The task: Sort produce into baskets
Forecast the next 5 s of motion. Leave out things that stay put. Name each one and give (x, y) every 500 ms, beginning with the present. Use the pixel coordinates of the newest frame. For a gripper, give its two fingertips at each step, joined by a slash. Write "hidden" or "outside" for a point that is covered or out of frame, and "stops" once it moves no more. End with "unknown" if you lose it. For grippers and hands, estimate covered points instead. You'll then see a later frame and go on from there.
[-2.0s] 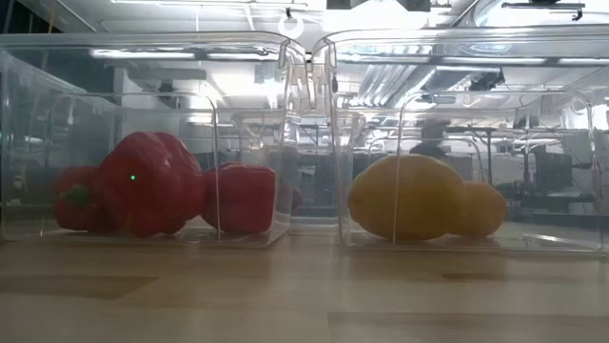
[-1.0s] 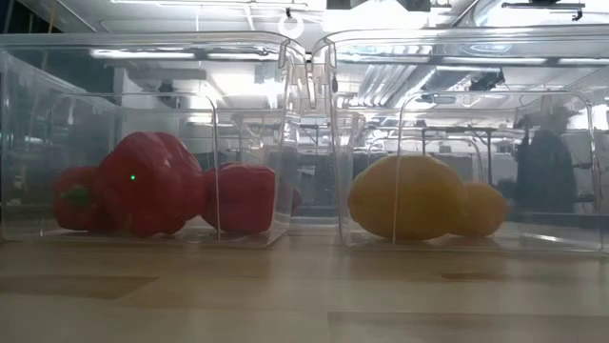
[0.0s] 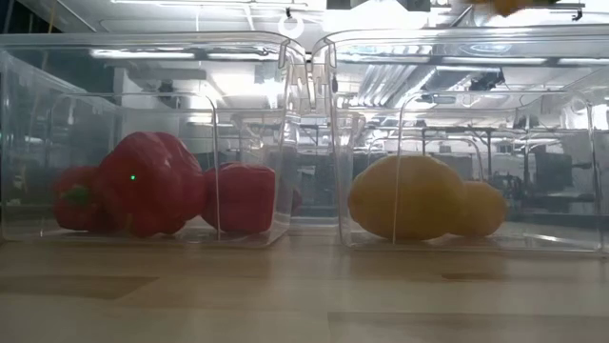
yellow bell pepper: (504, 2) (422, 107) (435, 154) (445, 192) stops
small yellow lemon: (473, 209) (473, 209) (491, 208) (506, 208) stops
robot's right gripper: outside (418, 20)/(422, 30) outside outside outside outside outside outside outside outside outside

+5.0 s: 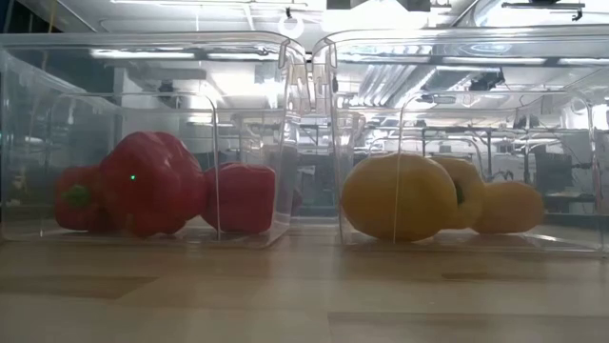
robot's left gripper: outside (340, 52)/(330, 13) (335, 91)/(327, 64) (263, 23)/outside outside outside outside outside outside outside outside
robot's right gripper: outside outside outside outside outside outside outside outside outside/(556, 51) outside/(524, 52) (536, 51)/(584, 104)

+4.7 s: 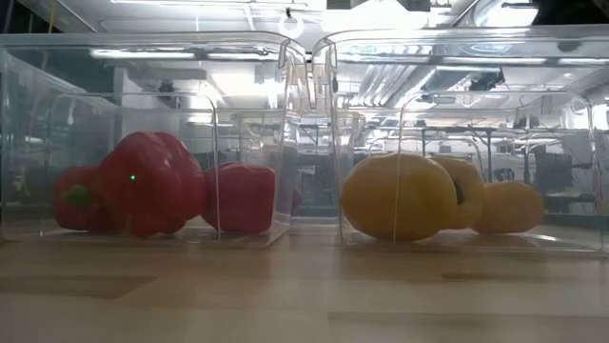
yellow bell pepper: (445, 192) (445, 192) (435, 156) (424, 119) (413, 82) (407, 88) (402, 81) (416, 84) (424, 85) (416, 104) (414, 105)
large yellow lemon: (399, 197) (399, 197) (391, 157) (384, 116) (377, 75) (362, 82) (350, 76) (364, 90) (383, 106) (383, 136) (389, 140)
small yellow lemon: (506, 208) (506, 208) (494, 170) (481, 131) (469, 93) (472, 99) (458, 93) (455, 86) (456, 81) (441, 91) (429, 85)
clear plastic bin: (466, 139) (466, 139) (457, 107) (447, 75) (438, 43) (423, 47) (409, 45) (409, 49) (416, 57) (409, 76) (408, 81)
clear plastic bin: (150, 139) (150, 139) (146, 138) (142, 138) (138, 137) (132, 137) (122, 136) stops
clear plastic bin: (297, 169) (297, 169) (297, 169) (297, 169) (297, 169) (297, 169) (297, 169) (298, 170) (292, 173) (270, 173) (257, 173)
red bell pepper: (151, 184) (151, 184) (144, 186) (136, 188) (128, 190) (116, 191) (97, 193) stops
purple onion: (280, 201) (280, 201) (280, 201) (280, 201) (280, 201) (280, 201) (279, 201) (278, 201) (272, 200) (261, 200) (255, 200)
robot's left gripper: outside (271, 8)/outside (300, 20)/outside (305, 2)/outside outside outside/(372, 6) (391, 10)/(367, 35) outside outside outside outside
robot's right gripper: (524, 41)/(578, 95) (534, 66)/(583, 115) (536, 102)/(564, 123) (527, 72)/(531, 76) (499, 11)/(499, 12) (478, 11)/(479, 12) (463, 24)/(464, 24) (464, 1)/(464, 2) outside (440, 3)/(440, 3) (432, 24)/(433, 24)

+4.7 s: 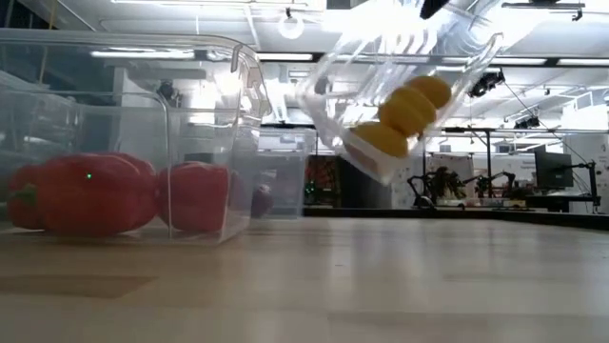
yellow bell pepper: (407, 111) (419, 100) (430, 89) (435, 129) (67, 181) hidden (2, 192) stops
large yellow lemon: (376, 146) (398, 135) (419, 125) (433, 133) (443, 181) (449, 89) (422, 93) (353, 177) (348, 194) stops
small yellow lemon: (427, 93) (431, 80) (434, 66) (442, 114) (449, 163) (450, 160) (437, 184) (390, 206) stops
clear plastic bin: (402, 84) (413, 79) (424, 74) (433, 88) (443, 124) (447, 107) (434, 124) (422, 148) (402, 149) stops
robot's right gripper: (426, 15)/(426, 15) (455, 59)/(455, 59) (440, 14)/(440, 14) (440, 22)/(440, 22) (455, 58)/(455, 58) (471, 49)/(471, 49) (460, 101)/(460, 102) (454, 139)/(461, 145) (435, 83)/(443, 96) (427, 37)/(430, 52) (465, 58)/(467, 73)

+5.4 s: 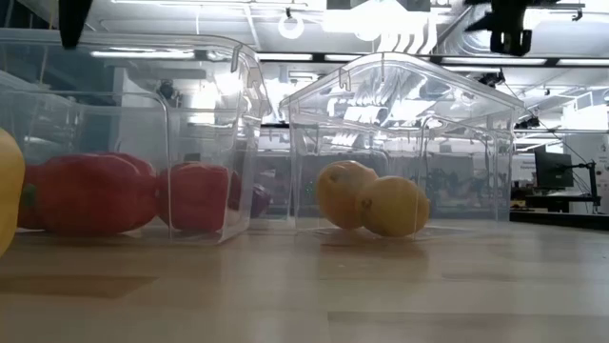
yellow bell pepper: (2, 192) hidden hidden hidden (149, 65) (146, 120) (142, 159) stops
robot's left gripper: (89, 56)/outside (7, 177)/outside outside outside (137, 80)/(143, 59) (152, 87)/(158, 59) (165, 60)/(174, 20) (165, 44)/(184, 4) (175, 43)/(194, 3) stops
robot's right gripper: (464, 9)/(465, 32) outside/(453, 12) outside outside outside outside outside outside outside outside outside

